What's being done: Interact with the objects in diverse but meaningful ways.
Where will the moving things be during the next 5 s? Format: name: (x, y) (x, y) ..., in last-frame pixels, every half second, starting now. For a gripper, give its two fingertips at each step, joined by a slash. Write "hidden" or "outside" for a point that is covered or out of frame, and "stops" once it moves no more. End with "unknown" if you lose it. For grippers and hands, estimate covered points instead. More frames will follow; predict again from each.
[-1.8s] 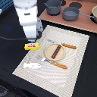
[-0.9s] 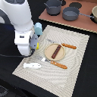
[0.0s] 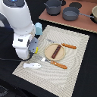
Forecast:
yellow butter box: (31, 49) (39, 38) (47, 28) (55, 26) (61, 30) (64, 33) (64, 34) (64, 34) (64, 34) (64, 34) hidden
gripper: (29, 50)/(30, 46) (38, 40)/(38, 36) (49, 25)/(48, 23) (57, 24)/(55, 21) (63, 29)/(61, 26) (65, 33)/(63, 31) (67, 26)/(65, 23) (71, 17)/(68, 15) (69, 22)/(65, 20) (64, 33)/(60, 30) (60, 39)/(57, 36)

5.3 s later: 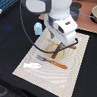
brown sausage: (56, 52) (56, 52) (56, 52) (56, 52) (56, 52) (55, 52) (56, 46) (52, 40) (47, 39) (41, 40) (38, 42)
gripper: (58, 41)/(55, 38) (57, 45)/(54, 42) (56, 48)/(53, 45) (54, 52)/(52, 48) (54, 53)/(52, 50) (54, 55)/(52, 51) (56, 49)/(54, 46) (54, 41)/(50, 38) (48, 39)/(43, 37) (42, 41)/(38, 39) (38, 43)/(34, 42)

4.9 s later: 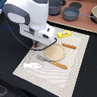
gripper: (38, 43)/(34, 42) (38, 40)/(34, 38) (37, 38)/(32, 36) (34, 43)/(30, 40) (31, 45)/(31, 41) (29, 55)/(30, 50) (28, 63)/(29, 58) (31, 67)/(32, 62) (32, 70)/(33, 65) (32, 71)/(33, 66) (43, 62)/(43, 57)

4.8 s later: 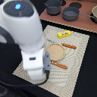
white toy fish: hidden hidden (58, 47) (56, 48) (54, 51) (54, 52) stops
gripper: (38, 68)/(38, 63) (52, 54)/(51, 50) (61, 46)/(59, 42) (59, 48)/(57, 44) (54, 50)/(53, 47) (57, 46)/(55, 42) (63, 28)/(60, 25) (61, 21)/(60, 18) (55, 14)/(55, 11) (50, 11)/(50, 8) (46, 14)/(45, 11)

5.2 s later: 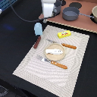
light blue milk carton: (38, 29) (38, 29) (38, 29) (38, 29) (38, 29) (38, 29) (38, 29) (38, 28) (37, 27) (34, 26) (26, 34)
gripper: (44, 16)/(43, 13) (42, 18)/(41, 15) (42, 18)/(41, 15) (41, 19)/(41, 17) (39, 22)/(39, 20) (38, 24)/(38, 22) (36, 26)/(36, 23) (35, 26)/(35, 23) (34, 24)/(34, 21) (28, 23)/(29, 20) (20, 30)/(20, 26)

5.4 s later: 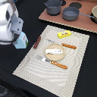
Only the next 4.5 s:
light blue milk carton: (21, 40) (20, 53) (24, 66) (26, 71) stops
gripper: (13, 38)/(14, 34) (12, 52)/(14, 47) (16, 65)/(17, 60) (19, 65)/(20, 60) (21, 56)/(21, 51) (28, 37)/(27, 33) (42, 33)/(38, 30) (42, 38)/(38, 35) (41, 41)/(37, 39) (41, 40)/(37, 39)

